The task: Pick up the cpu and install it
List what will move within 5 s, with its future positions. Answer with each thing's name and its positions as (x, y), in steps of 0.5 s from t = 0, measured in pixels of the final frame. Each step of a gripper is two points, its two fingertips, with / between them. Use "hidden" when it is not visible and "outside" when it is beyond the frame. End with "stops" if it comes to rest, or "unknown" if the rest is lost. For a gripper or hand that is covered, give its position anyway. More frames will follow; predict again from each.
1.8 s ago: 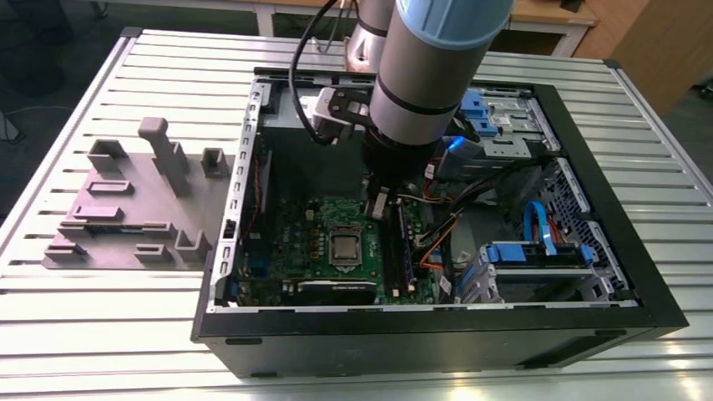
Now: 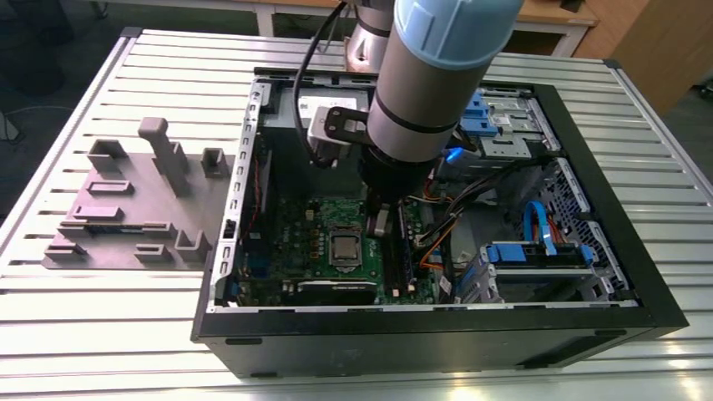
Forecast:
gripper: (371, 227)/(371, 227) (371, 229)/(371, 229) (371, 231)/(371, 231) (371, 234)/(371, 234) (370, 237)/(370, 237) (370, 239)/(370, 239) (370, 242)/(370, 242) (370, 246)/(370, 246) (369, 250)/(369, 250) stops

